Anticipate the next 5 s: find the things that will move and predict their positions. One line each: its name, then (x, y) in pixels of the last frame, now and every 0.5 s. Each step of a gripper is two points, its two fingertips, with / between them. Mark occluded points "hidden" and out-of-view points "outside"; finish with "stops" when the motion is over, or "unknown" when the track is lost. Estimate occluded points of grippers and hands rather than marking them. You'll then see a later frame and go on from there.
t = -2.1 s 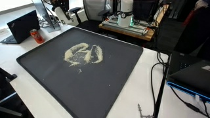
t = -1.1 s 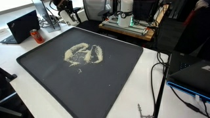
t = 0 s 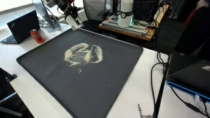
white plastic scraper: (75, 22) (80, 21) (79, 20) (77, 19) (69, 21) (67, 24) (70, 27) (73, 29) (76, 30) (72, 35) (63, 43)
gripper: (79, 25)/(79, 25) (84, 23)/(84, 23) (87, 19)/(87, 18) (83, 21)/(83, 20) (74, 24)/(74, 24) (70, 28)/(71, 28) (73, 29)/(73, 29) (75, 31)/(75, 31) (77, 32)/(77, 32) (72, 36)/(73, 36) (62, 44)/(63, 44)

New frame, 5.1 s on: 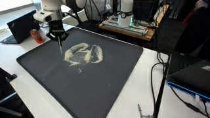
white plastic scraper: (60, 45) (58, 50) (59, 53) (59, 55) (60, 56) (61, 56) (64, 54) (71, 52) (78, 50) (85, 48) (91, 46)
gripper: (60, 45)/(61, 45) (58, 50)/(59, 50) (59, 54)/(59, 54) (59, 55)/(59, 55) (60, 56)/(61, 56) (61, 55)/(62, 55) (64, 54)/(64, 54) (71, 51)/(71, 51) (77, 50)/(77, 50) (83, 48)/(84, 48) (90, 46)/(90, 46)

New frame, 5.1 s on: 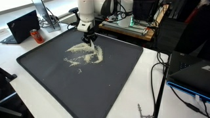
white plastic scraper: (92, 46) (90, 42) (92, 38) (97, 38) (101, 39) (106, 40) (111, 42) (114, 43) (109, 42) (102, 38) (100, 35)
gripper: (91, 46)/(91, 46) (88, 43)/(88, 43) (90, 39)/(90, 39) (93, 38)/(94, 38) (96, 37)/(96, 37) (102, 40)/(102, 40) (108, 43)/(108, 43) (111, 45)/(111, 45) (105, 44)/(106, 43) (97, 37)/(97, 37) (96, 35)/(96, 35)

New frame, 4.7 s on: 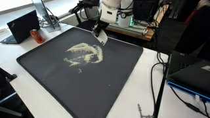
white plastic scraper: (100, 36) (101, 35) (96, 32) (91, 30) (82, 27) (73, 30) (67, 34) (68, 33) (69, 30) (67, 30) (64, 34)
gripper: (96, 36)/(97, 36) (97, 34)/(97, 34) (100, 32)/(100, 32) (91, 32)/(92, 31) (79, 29)/(80, 29) (73, 34)/(73, 34) (69, 38)/(70, 37) (72, 34)/(73, 34) (73, 33)/(73, 32) (74, 31)/(75, 30) (67, 36)/(67, 36)

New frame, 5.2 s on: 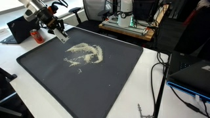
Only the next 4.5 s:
white plastic scraper: (62, 35) (68, 34) (69, 30) (70, 26) (67, 26) (65, 26) (65, 27) (70, 27) (75, 22) hidden
gripper: (66, 37)/(67, 37) (71, 35)/(71, 35) (76, 31)/(76, 31) (72, 27)/(73, 27) (68, 27)/(69, 27) (66, 28)/(67, 28) (66, 27)/(66, 28) (71, 29)/(71, 29) (75, 24)/(76, 24) (81, 10)/(81, 10)

